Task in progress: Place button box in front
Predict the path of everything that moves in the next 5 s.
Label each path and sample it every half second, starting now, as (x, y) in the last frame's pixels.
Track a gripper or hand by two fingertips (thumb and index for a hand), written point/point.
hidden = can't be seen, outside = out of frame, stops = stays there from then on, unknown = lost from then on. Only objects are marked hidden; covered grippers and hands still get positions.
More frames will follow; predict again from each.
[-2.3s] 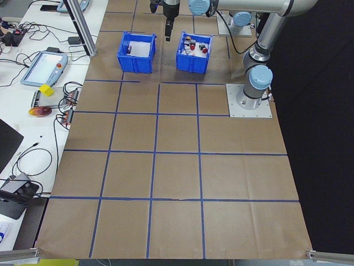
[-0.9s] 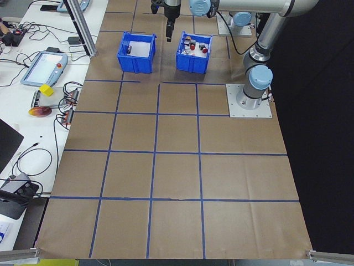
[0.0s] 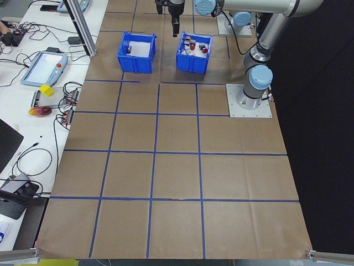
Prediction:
blue bin with buttons: (194, 53) (194, 53) (194, 53) (194, 53) (194, 53) (194, 53) (194, 53) (194, 53) (194, 53) (187, 52) (180, 50)
nearly empty blue bin with white liner: (137, 53) (137, 53) (137, 53) (137, 53) (137, 53) (137, 53) (136, 52) (134, 50) (133, 48) (132, 27) (131, 5)
right gripper: (175, 37)/(176, 33) (191, 39)/(183, 35) (204, 42)/(189, 37) (207, 46)/(193, 41) (211, 49)/(197, 45) (213, 50)/(199, 46) (212, 47)/(199, 44) (210, 48)/(202, 45) (209, 49)/(204, 47) (203, 48)/(199, 47) (198, 47)/(194, 46)
left gripper: outside outside (155, 8)/(142, 5) (154, 24)/(140, 23) (153, 40)/(139, 40) (153, 48)/(139, 50) (153, 46)/(141, 49) (151, 43)/(143, 44) (148, 39)/(144, 40) outside outside

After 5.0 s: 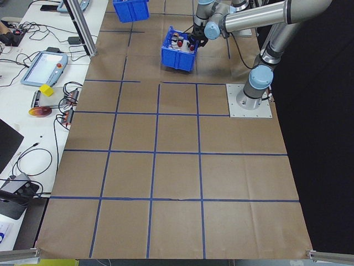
blue bin with buttons: (180, 50) (162, 48) (143, 46) (138, 47) (137, 48) stops
nearly empty blue bin with white liner: (131, 5) (140, 3) (149, 2) (157, 1) (163, 2) (167, 4) (169, 6) (172, 9) (177, 18) (180, 26) (182, 33)
right gripper: (198, 47)/(194, 46) (179, 45)/(175, 44) (160, 44)/(156, 43) (154, 44)/(150, 43) (153, 44)/(150, 43) (157, 42)/(150, 40) (162, 39)/(151, 36) (166, 36)/(152, 31) (170, 35)/(162, 29) (171, 35)/(168, 30) (172, 37)/(171, 32)
left gripper: outside outside outside outside outside outside outside outside (194, 12)/(191, 13) (195, 18)/(192, 19) (197, 25)/(193, 27)
operator's hand: (7, 33)/(11, 32) (7, 33)/(11, 32) (7, 33)/(12, 32) (7, 33)/(12, 32) (7, 33)/(12, 32) (6, 34)/(10, 32) (4, 35)/(8, 32) (2, 35)/(6, 33) (1, 35)/(4, 33) outside outside

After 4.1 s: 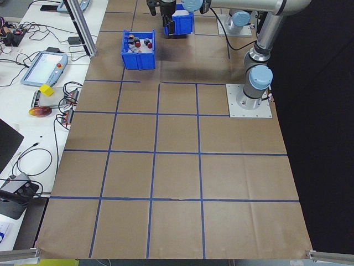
nearly empty blue bin with white liner: (179, 21) (181, 28) (182, 35) (183, 42) (185, 44) stops
right gripper: (171, 34)/(165, 29) (171, 36)/(168, 31) (172, 37)/(172, 33) (173, 39)/(174, 35) (174, 42)/(175, 37) (175, 43)/(176, 38) stops
left gripper: (194, 12)/(191, 13) (196, 20)/(192, 21) (198, 28)/(194, 29) (199, 35)/(195, 36) (201, 38)/(197, 39) (202, 38)/(196, 39) outside outside outside outside outside
operator's hand: (1, 35)/(3, 33) outside outside outside outside (1, 35)/(3, 33) (1, 35)/(4, 33) (2, 35)/(5, 33) (3, 35)/(6, 33) (6, 34)/(10, 32) (6, 34)/(11, 32)

